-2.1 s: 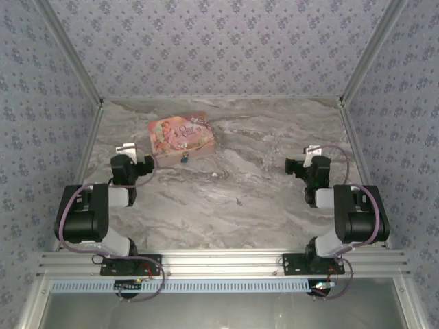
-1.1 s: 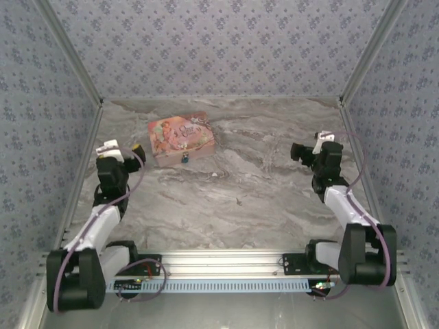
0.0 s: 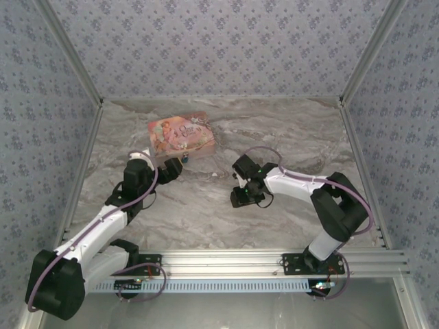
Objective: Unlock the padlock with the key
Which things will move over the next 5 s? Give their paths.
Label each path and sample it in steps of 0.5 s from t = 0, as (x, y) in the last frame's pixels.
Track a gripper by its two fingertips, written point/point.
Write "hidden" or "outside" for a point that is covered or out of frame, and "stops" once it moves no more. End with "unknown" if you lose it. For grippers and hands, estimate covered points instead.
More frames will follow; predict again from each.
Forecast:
small silver key: hidden hidden hidden (231, 172) (228, 164) (227, 163) (226, 161) (225, 159) (225, 158) (230, 159) (232, 164)
robot's left gripper: (160, 168)/(178, 161) (159, 168)/(178, 160) (164, 164)/(181, 155) (201, 161)/(211, 151) (222, 161)/(228, 155) (227, 157)/(227, 157) (226, 151)/(226, 151) (226, 151)/(226, 151) (227, 151)/(227, 151) (175, 141)/(193, 132) (135, 145)/(154, 133)
robot's right gripper: (236, 204)/(245, 202) (241, 204)/(243, 203) (239, 200)/(239, 200) (233, 171)/(233, 171) (230, 166)/(230, 166) (229, 165)/(231, 165) (231, 160)/(236, 161) (225, 162)/(228, 162) (226, 160)/(227, 160) (233, 164)/(233, 164) (235, 169)/(235, 169)

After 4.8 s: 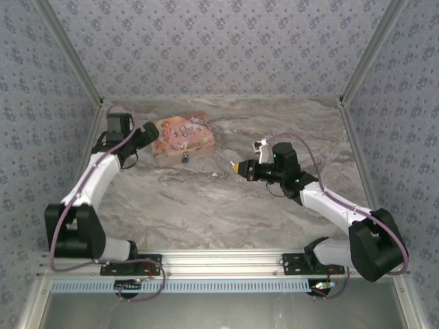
pink illustrated tin box: (182, 139) (182, 139) (197, 143) (212, 151) (215, 154) stops
small blue padlock: (185, 159) (189, 158) (196, 163) (204, 172) (204, 174) (204, 174) (204, 174) (204, 174) (204, 172) stops
small silver key: (232, 163) (232, 165) (236, 165) (241, 170) (239, 173) (231, 167) (223, 156) (222, 152) stops
robot's left gripper: (133, 144)/(153, 131) (148, 142)/(165, 131) (168, 133)/(179, 129) (191, 137)/(203, 137) (174, 134)/(191, 136) (194, 182)/(207, 185) (199, 176)/(210, 179) (201, 174)/(211, 177) (201, 173)/(210, 176) (206, 173)/(212, 176) (207, 173)/(211, 174)
robot's right gripper: (235, 167)/(235, 167) (235, 169)/(235, 169) (238, 169)/(238, 169) (244, 174)/(244, 174) (242, 177)/(242, 177) (233, 173)/(234, 173) (224, 156)/(224, 156) stops

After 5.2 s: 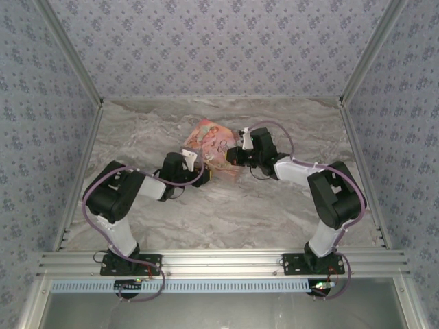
small blue padlock: (207, 171) (214, 169) (220, 168) (222, 166) stops
small silver key: (222, 152) (231, 172) (232, 181) (228, 177) (228, 176) stops
robot's left gripper: (207, 172)/(211, 173) (215, 173)/(218, 173) (221, 175)/(223, 173) (222, 174)/(224, 172) stops
robot's right gripper: (225, 156)/(226, 156) (233, 173)/(234, 173) (235, 185)/(235, 185) (232, 181)/(232, 181) (231, 181)/(232, 180) (231, 180)/(231, 180) (231, 179)/(231, 179) (230, 176)/(230, 175) (233, 180)/(233, 180) (233, 179)/(233, 179) (231, 176)/(231, 176)

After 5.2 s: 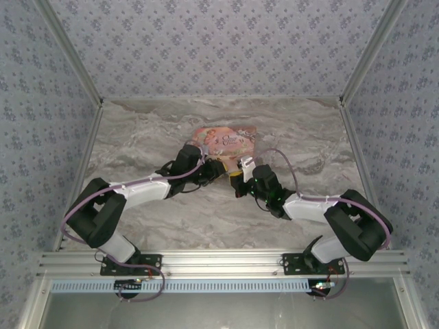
pink illustrated tin box: (224, 149) (223, 148) (221, 147) (219, 148) (218, 150) (217, 150) (217, 148) (217, 147) stops
small blue padlock: (224, 165) (223, 163) (223, 164) (223, 169) (222, 175) (220, 175) (220, 172) (219, 171) (219, 170) stops
robot's left gripper: (224, 172)/(226, 170) (224, 169)/(226, 167) (222, 165)/(224, 163) (221, 170)/(225, 167) (210, 180)/(219, 172) (213, 182)/(218, 175) (217, 177)/(220, 172) (219, 174)/(220, 173) (219, 173)/(219, 172) stops
robot's right gripper: (230, 176)/(231, 175) (228, 171)/(229, 171) (226, 167)/(226, 167) (226, 172)/(226, 172) (227, 180)/(227, 180) (224, 181)/(224, 181) (223, 180)/(223, 180) (223, 179)/(223, 179) (224, 176)/(224, 177) (224, 175)/(224, 175) (223, 173)/(224, 173)

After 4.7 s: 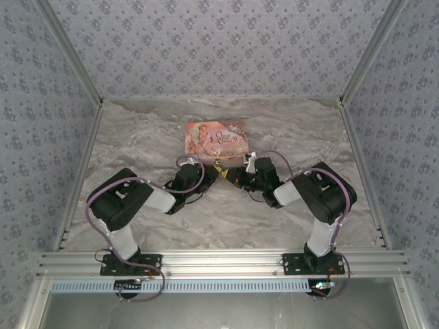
small blue padlock: (219, 169) (218, 167) (219, 166) (219, 165) (220, 164) (220, 163) (219, 162) (219, 162) (224, 166) (228, 169) (229, 170)
robot's left gripper: (219, 171)/(219, 170) (218, 169)/(218, 169) (219, 168)/(219, 168) (219, 166)/(219, 165) (220, 165)/(220, 165) (220, 166)/(220, 166) (220, 165)/(220, 165) (219, 164)/(219, 164) (223, 168)/(223, 168) (228, 173)/(228, 173) (227, 174)/(227, 174)
robot's right gripper: (224, 174)/(224, 174) (223, 172)/(223, 172) (224, 170)/(224, 170) (224, 167)/(224, 167) (225, 167)/(225, 167) (224, 167)/(225, 167) (224, 165)/(224, 165) (224, 163)/(224, 164) (228, 167)/(228, 173) (237, 166)/(245, 172) (230, 188)/(242, 176)

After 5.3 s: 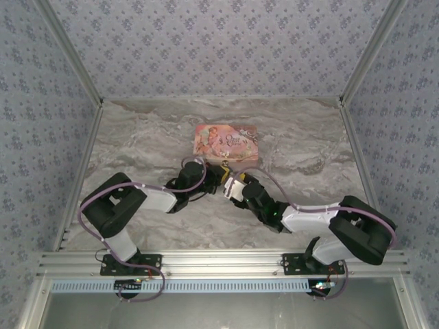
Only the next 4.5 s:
small silver key: hidden hidden hidden hidden hidden (233, 175) (230, 175) (224, 173) stops
robot's left gripper: (227, 171)/(227, 171) (226, 172)/(227, 172) (226, 171)/(226, 171) (226, 171)/(226, 171) (225, 171)/(225, 171) (214, 175)/(218, 164) (175, 158)/(185, 143) (184, 144)/(199, 133) (190, 150)/(204, 142) (193, 151)/(205, 143)
robot's right gripper: (233, 188)/(241, 177) (231, 180)/(236, 171) (232, 177)/(234, 172) (231, 174)/(232, 173) (231, 173)/(231, 173) (235, 177)/(235, 177) (234, 178)/(236, 179) (241, 168)/(250, 172) (231, 169)/(240, 169) (228, 164)/(235, 163)

